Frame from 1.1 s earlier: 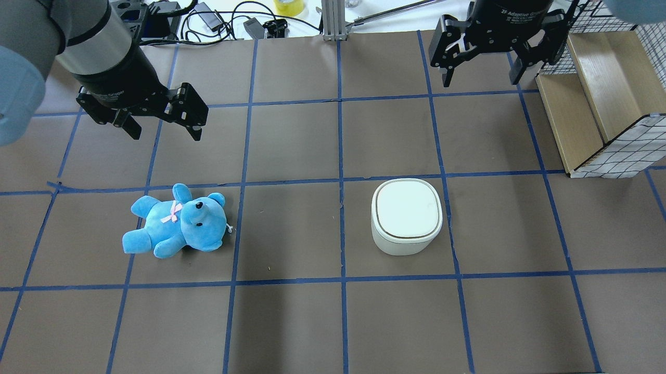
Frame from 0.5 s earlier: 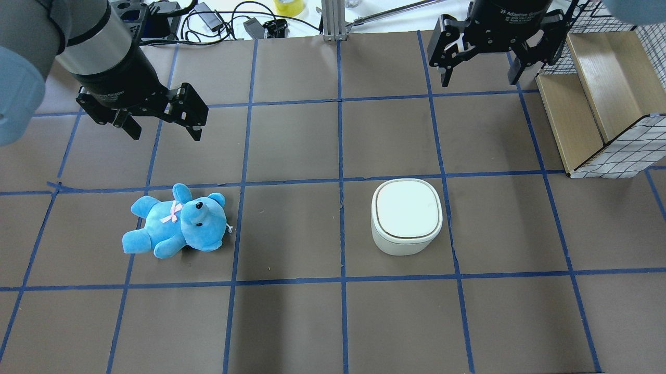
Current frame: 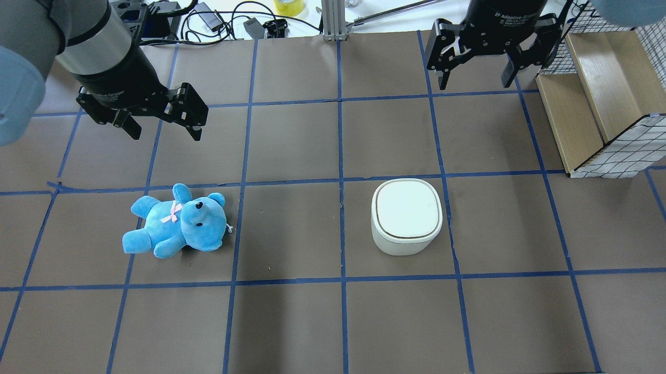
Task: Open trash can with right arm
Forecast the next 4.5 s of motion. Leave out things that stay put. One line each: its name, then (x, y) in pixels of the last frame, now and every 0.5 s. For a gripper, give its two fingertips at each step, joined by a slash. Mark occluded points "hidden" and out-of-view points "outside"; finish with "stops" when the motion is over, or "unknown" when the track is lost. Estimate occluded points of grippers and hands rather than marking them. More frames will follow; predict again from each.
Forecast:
robot's right gripper: (443, 85)/(504, 83) (456, 92)/(486, 91) (454, 124)/(454, 124) (429, 175)/(429, 175) (428, 205)/(428, 205) (427, 212)/(427, 212) (427, 209)/(427, 209) (419, 158)/(457, 155) (421, 99)/(482, 95) (416, 99)/(477, 95)

